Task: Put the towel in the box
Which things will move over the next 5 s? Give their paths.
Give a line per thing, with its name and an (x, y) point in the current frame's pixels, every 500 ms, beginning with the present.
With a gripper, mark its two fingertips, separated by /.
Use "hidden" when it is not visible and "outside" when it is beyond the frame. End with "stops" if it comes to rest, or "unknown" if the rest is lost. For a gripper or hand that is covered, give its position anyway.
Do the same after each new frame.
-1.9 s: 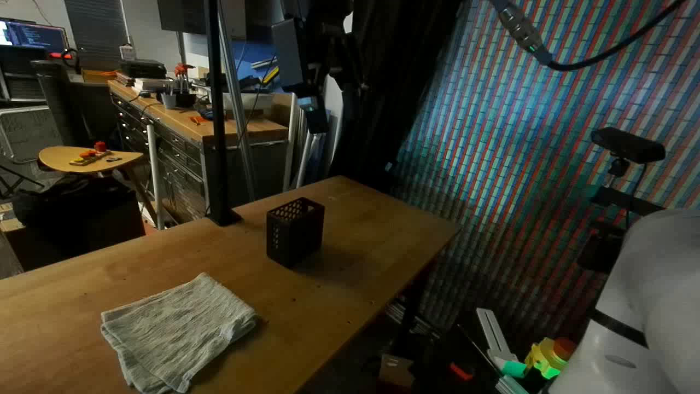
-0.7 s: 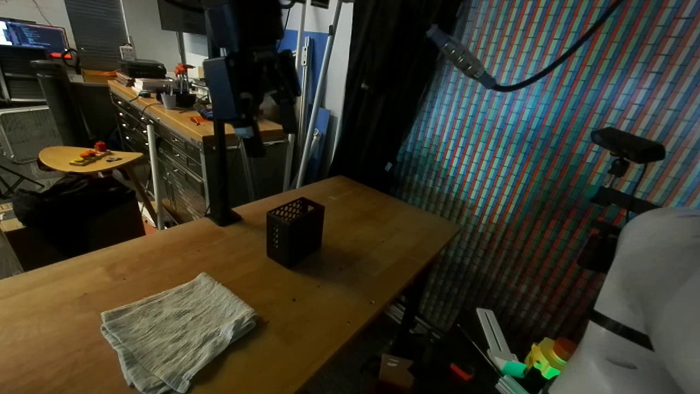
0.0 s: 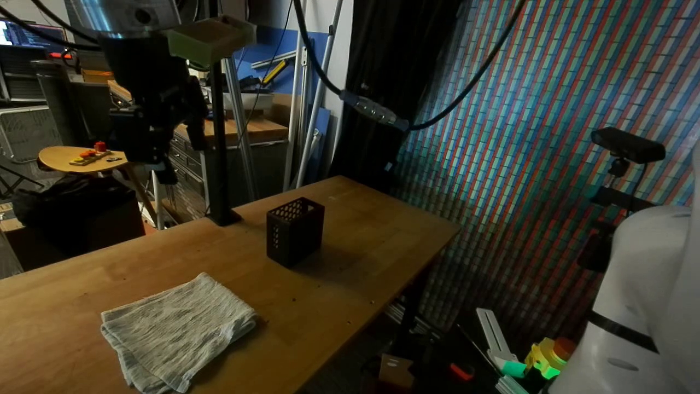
light grey towel: (176, 329) (176, 329) (176, 329) (176, 329) (176, 329) (177, 329) (181, 324) (176, 311) (177, 251) (183, 193) (259, 163)
gripper: (200, 148)/(172, 179) (178, 170)/(153, 202) (174, 202)/(154, 235) (174, 234)/(156, 268) (170, 269)/(148, 308) (171, 305)/(150, 346) (170, 308)/(158, 331) (155, 296)/(151, 302) (136, 240)/(132, 245) (164, 167)/(160, 171) (246, 144)/(244, 147)

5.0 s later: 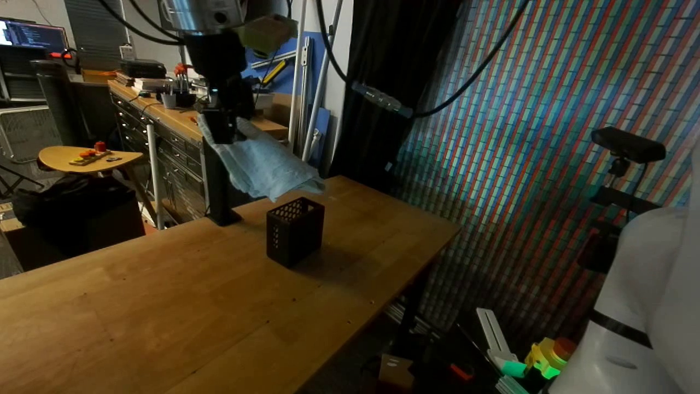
light grey towel: (259, 163) (291, 162) (324, 161) (314, 172) (303, 184) (298, 199) (296, 207) (296, 211) (296, 215) (293, 222) (287, 228)
black perforated box: (295, 232) (295, 232) (295, 232) (295, 232) (295, 232) (295, 232) (295, 232) (295, 234) (294, 237) (289, 240) (284, 243)
gripper: (246, 144)/(244, 147) (302, 145)/(301, 147) (312, 147)/(311, 149) (306, 156)/(304, 158) (292, 168)/(292, 168) (290, 189)/(290, 189) (286, 205)/(286, 205) (285, 211)/(285, 211) (291, 215)/(291, 215) (279, 233)/(279, 234) (276, 240)/(267, 247)

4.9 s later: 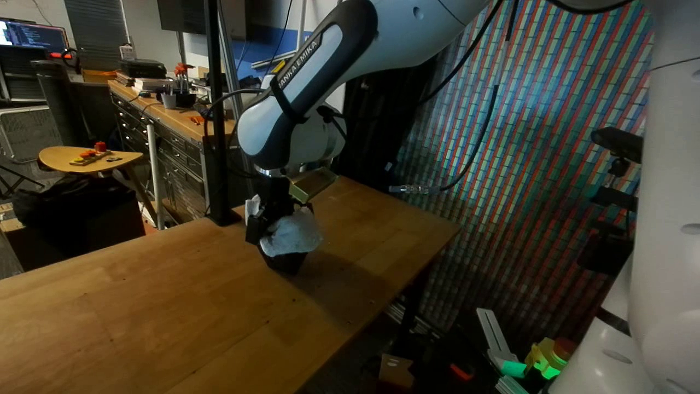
light grey towel: (285, 229) (296, 221) (295, 218) stops
gripper: (274, 241)/(267, 247) (289, 214)/(272, 229) (295, 188)/(279, 205) (293, 191)/(287, 199) (289, 206)/(288, 206) (290, 210)/(290, 211) (292, 214)/(292, 215) (284, 234)/(284, 235) (286, 233)/(285, 234) (294, 201)/(293, 202) (298, 189)/(298, 190)

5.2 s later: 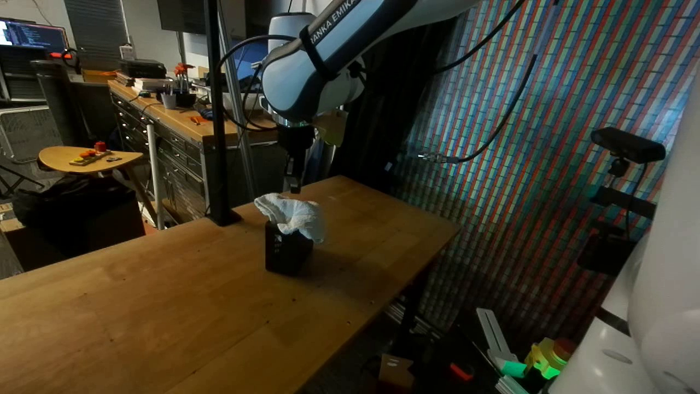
light grey towel: (292, 216) (293, 217) (293, 221) (291, 227) (285, 227) stops
gripper: (297, 191)/(297, 192) (298, 202)/(298, 203) (296, 215)/(296, 216) (292, 238)/(291, 239) (287, 238)/(287, 240) (276, 205)/(275, 206) (290, 190)/(289, 191) (308, 197)/(307, 198) (318, 197)/(317, 198) (321, 205)/(321, 206) (316, 211)/(315, 212)

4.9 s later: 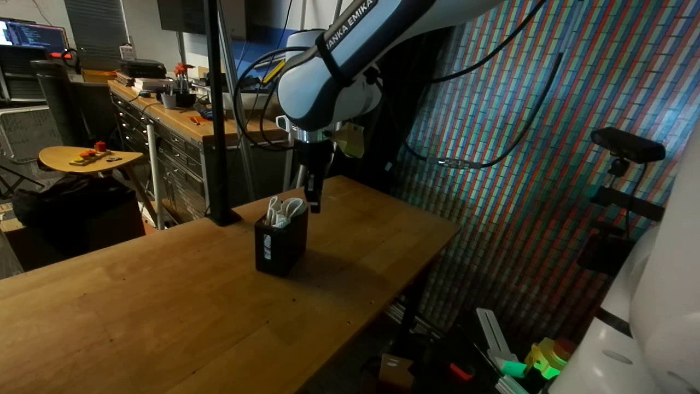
light grey towel: (282, 225) (281, 225) (280, 225) (278, 227) (276, 232) (270, 242) (261, 256) (252, 264) stops
black perforated box: (281, 241) (281, 241) (281, 240) (280, 239) (278, 239) (272, 241) (261, 252) (252, 262) stops
gripper: (317, 211)/(316, 212) (309, 208)/(309, 209) (295, 201)/(295, 202) (281, 206)/(281, 207) (278, 217)/(278, 218) (272, 231)/(271, 232) (261, 256)/(260, 257) (251, 262)/(250, 264) (232, 216)/(230, 218) (224, 196)/(215, 204) (225, 197)/(217, 204)

